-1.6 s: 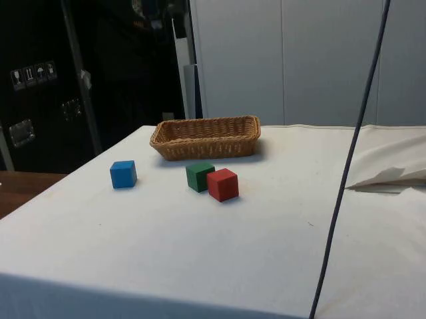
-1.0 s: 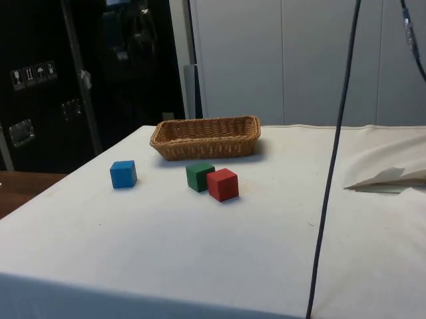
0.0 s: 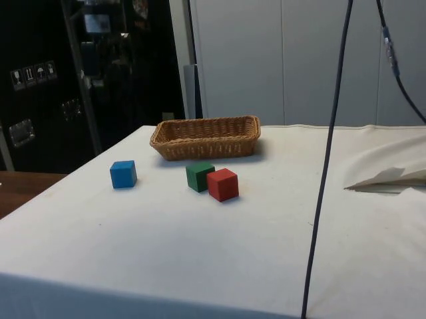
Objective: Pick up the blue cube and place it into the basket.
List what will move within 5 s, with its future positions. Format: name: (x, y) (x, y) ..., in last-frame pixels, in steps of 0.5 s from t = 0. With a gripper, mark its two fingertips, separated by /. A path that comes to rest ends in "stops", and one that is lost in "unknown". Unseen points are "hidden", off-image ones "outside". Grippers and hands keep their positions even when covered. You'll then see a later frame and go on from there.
robot gripper: (100, 96)/(124, 86) (100, 113)/(122, 101) (100, 130)/(120, 117) (102, 147)/(118, 133) (104, 157)/(118, 143) (109, 169)/(122, 156) (117, 173)/(127, 160) (110, 168)/(120, 155) (115, 171)/(123, 158) (120, 169)/(124, 156) (122, 165)/(125, 152)

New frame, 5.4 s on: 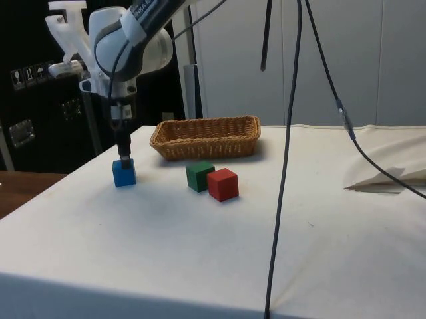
blue cube: (124, 173) (124, 173) (124, 173) (124, 168) (123, 147) (128, 126) (145, 111) (161, 100) (176, 95) (190, 99) (201, 109)
robot gripper: (126, 167)/(128, 154) (125, 172)/(126, 159) (124, 177)/(125, 165) (124, 173)/(125, 163) (124, 152)/(125, 143) (129, 131)/(128, 124) (146, 114)/(145, 108) (163, 103)/(161, 97) (178, 98)/(176, 92) (192, 102)/(190, 96) (203, 112)/(201, 106)

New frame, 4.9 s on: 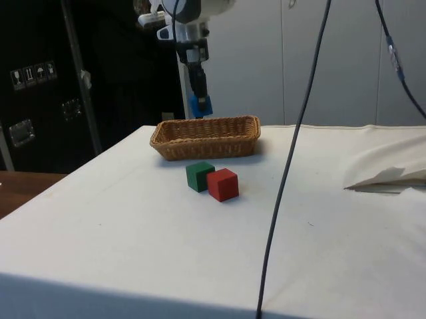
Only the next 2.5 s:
blue cube: (201, 106) (202, 117) (203, 125) (205, 133) stops
robot gripper: (203, 110)/(200, 104) (204, 121)/(202, 115) (205, 130)/(203, 123) (206, 138)/(204, 130) (206, 137)/(203, 126) (202, 130)/(200, 120)

